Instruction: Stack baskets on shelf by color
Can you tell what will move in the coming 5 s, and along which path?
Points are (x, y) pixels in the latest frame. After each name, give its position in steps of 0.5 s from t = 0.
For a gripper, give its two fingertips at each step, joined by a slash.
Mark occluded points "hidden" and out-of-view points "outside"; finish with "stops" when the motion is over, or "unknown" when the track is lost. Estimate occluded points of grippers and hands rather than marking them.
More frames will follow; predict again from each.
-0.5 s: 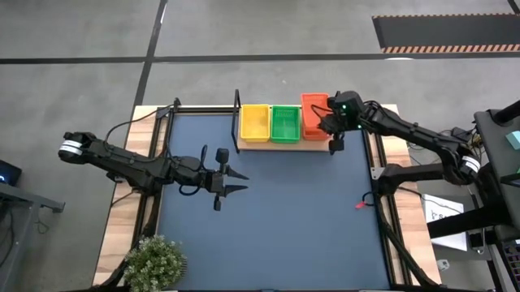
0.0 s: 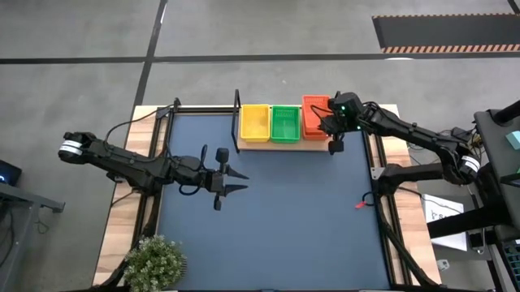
robot's left gripper: (249, 179)/(248, 186) (249, 179)/(248, 186) (249, 179)/(248, 186) (249, 179)/(248, 186) (249, 179)/(248, 186) (249, 179)/(248, 186) (249, 180)/(248, 186) (249, 180)/(248, 186) (246, 181)/(245, 187) (220, 178)/(220, 179) (211, 179)/(211, 179)
robot's right gripper: (317, 127)/(317, 127) (318, 128)/(318, 127) (318, 128)/(318, 126) (318, 127)/(319, 120) (303, 131)/(303, 128) (282, 135)/(282, 135) (278, 138)/(278, 138) (283, 140)/(283, 140) (277, 149)/(277, 149) (290, 168)/(290, 168) (305, 170)/(305, 170)

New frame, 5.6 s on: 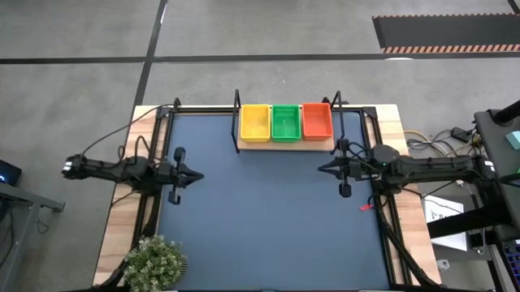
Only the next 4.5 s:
robot's right gripper: (318, 168)/(318, 168) (325, 167)/(325, 167) (333, 166)/(333, 166) (325, 176)/(325, 176) (328, 172)/(328, 172) stops

